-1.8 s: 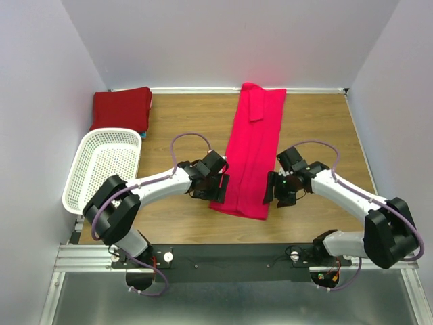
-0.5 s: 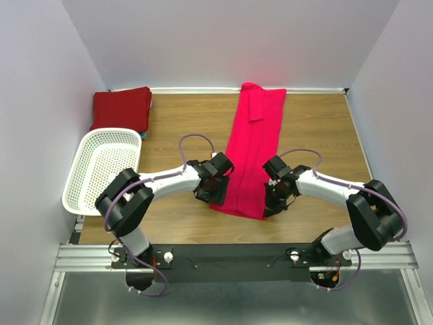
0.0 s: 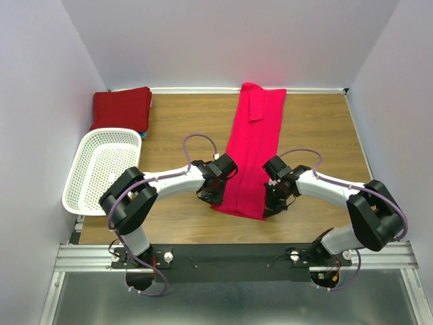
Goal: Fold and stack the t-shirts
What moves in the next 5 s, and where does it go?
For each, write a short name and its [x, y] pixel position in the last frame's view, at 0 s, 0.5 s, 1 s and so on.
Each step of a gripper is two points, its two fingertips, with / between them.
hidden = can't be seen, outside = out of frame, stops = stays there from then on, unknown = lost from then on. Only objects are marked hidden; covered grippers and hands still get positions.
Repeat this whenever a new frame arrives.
bright pink t-shirt: [252, 153] [251, 155] [251, 147] [251, 138] [251, 133] stops
robot's left gripper: [212, 204]/[218, 205] [211, 206]/[213, 207] [212, 207]/[213, 207] [224, 149]/[225, 149] [226, 143]/[227, 143] [228, 134]/[228, 134] [228, 136]/[229, 136] [227, 136]/[228, 136] [217, 133]/[232, 132] [234, 145]/[236, 144] [232, 162]/[233, 162]
robot's right gripper: [264, 216]/[264, 216] [263, 217]/[263, 217] [265, 214]/[265, 214] [276, 162]/[276, 162] [277, 149]/[277, 149] [277, 144]/[277, 144] [277, 144]/[277, 144] [276, 143]/[276, 143] [272, 141]/[280, 140] [253, 139]/[253, 138] [249, 146]/[249, 146]

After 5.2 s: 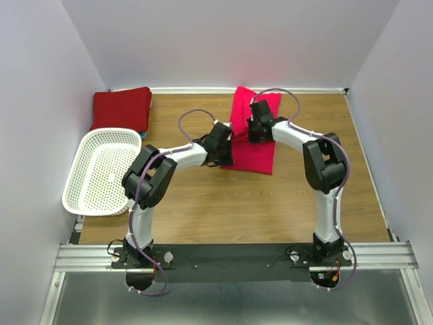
bright pink t-shirt: [252, 133] [249, 137] [248, 138] [248, 138] [248, 137] [249, 137] [251, 139] [252, 143] stops
robot's left gripper: [232, 164]/[233, 164] [228, 171]/[229, 171] [225, 146]/[231, 145] [230, 136]/[231, 135] [221, 135]/[231, 132] [226, 166]/[233, 165] [220, 178]/[224, 176] [208, 176]/[226, 172] [211, 173]/[232, 173] [213, 176]/[229, 178] [216, 177]/[231, 180]
robot's right gripper: [251, 140]/[251, 140] [259, 113]/[260, 113] [260, 133]/[262, 133] [263, 142]/[264, 142] [268, 138]/[269, 139] [260, 173]/[261, 174] [266, 179]/[267, 181] [267, 177]/[273, 180] [273, 176]/[289, 180] stops

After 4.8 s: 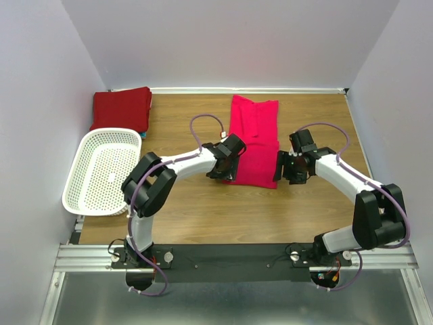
bright pink t-shirt: [252, 143] [252, 143] [252, 143] [252, 143] [252, 143] [252, 143] [252, 143] [250, 151] [246, 166] [243, 177] [242, 169]
robot's left gripper: [215, 177]/[230, 180] [221, 179]/[230, 181] [222, 180]/[231, 181] [229, 181]/[229, 181] [229, 181]/[229, 181] [229, 181]/[229, 181] [230, 181]/[230, 181] [229, 182]/[229, 182] [219, 197]/[219, 197] [217, 222]/[217, 222] [213, 173]/[213, 173]
robot's right gripper: [273, 180]/[289, 182] [272, 179]/[289, 182] [272, 179]/[288, 182] [269, 180]/[285, 183] [271, 184]/[282, 186] [270, 182]/[281, 184] [268, 182]/[278, 184] [270, 183]/[270, 183] [270, 199]/[270, 199] [274, 213]/[274, 213] [265, 169]/[265, 169]

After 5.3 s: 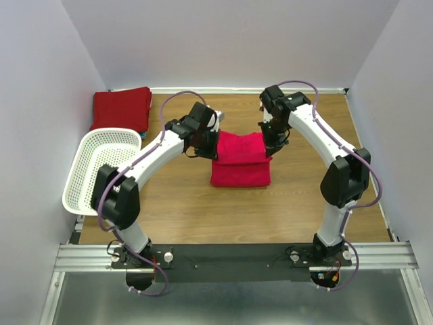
bright pink t-shirt: [241, 160] [241, 149] [240, 148] [237, 163] [235, 178] [225, 183] [225, 183] [227, 184] [238, 187] stops
robot's left gripper: [217, 159]/[217, 159] [222, 142]/[222, 142] [217, 145]/[217, 145] [218, 178]/[218, 178] [211, 189]/[211, 189] [199, 190]/[202, 189] [190, 160]/[206, 159] [196, 164]/[201, 164] [209, 187]/[214, 187] [208, 177]/[215, 177] [204, 182]/[212, 182]
robot's right gripper: [268, 156]/[268, 156] [271, 142]/[271, 142] [261, 141]/[261, 141] [261, 177]/[261, 177] [257, 170]/[257, 170] [251, 164]/[255, 164] [245, 170]/[254, 169] [240, 192]/[248, 190] [257, 177]/[266, 176] [239, 176]/[246, 174] [231, 172]/[238, 171]

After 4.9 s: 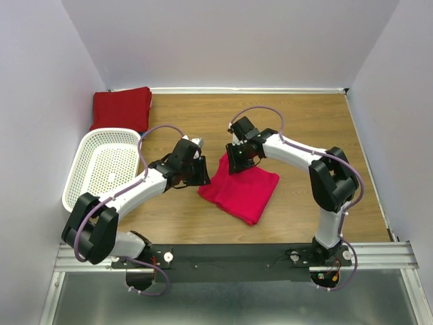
bright pink t-shirt: [241, 188] [241, 188] [264, 178] [265, 178] [265, 178] [265, 178] [265, 179] [266, 179] [264, 179] stops
robot's left gripper: [203, 183]/[211, 182] [210, 178]/[219, 177] [217, 177]/[226, 176] [227, 171]/[235, 170] [235, 169]/[243, 168] [245, 173]/[249, 172] [248, 175]/[249, 175] stops
robot's right gripper: [229, 173]/[236, 171] [254, 184]/[263, 182] [265, 158]/[277, 158] [245, 164]/[258, 166] [252, 169]/[254, 169] [254, 168]/[254, 168] [251, 168]/[256, 168] [252, 170]/[257, 171] [254, 167]/[254, 167] [246, 163]/[246, 163] [242, 163]/[242, 163]

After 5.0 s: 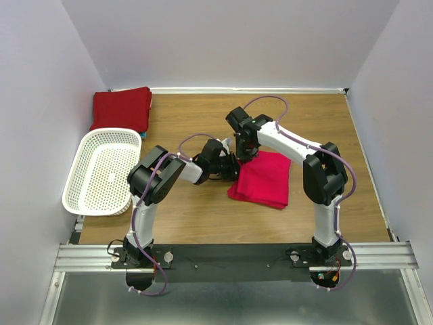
bright pink t-shirt: [261, 179] [261, 179] [260, 178] [258, 177] [254, 176] [250, 175] [250, 176] [250, 176] [238, 157] [237, 157] [232, 158]
robot's left gripper: [249, 177]/[249, 177] [249, 177]/[249, 177] [249, 177]/[249, 177] [247, 177]/[248, 177] [239, 176]/[244, 174] [227, 169]/[234, 166] [212, 152]/[221, 148] [231, 180]/[233, 179] [218, 145]/[220, 144] [199, 130]/[212, 126] [182, 151]/[196, 147]
robot's right gripper: [242, 163]/[242, 163] [240, 164]/[240, 164] [236, 164]/[243, 164] [244, 160]/[253, 160] [259, 168]/[268, 169] [259, 168]/[267, 168] [259, 165]/[266, 165] [268, 156]/[272, 158] [264, 164]/[267, 166] [232, 158]/[234, 158] [213, 179]/[215, 180]

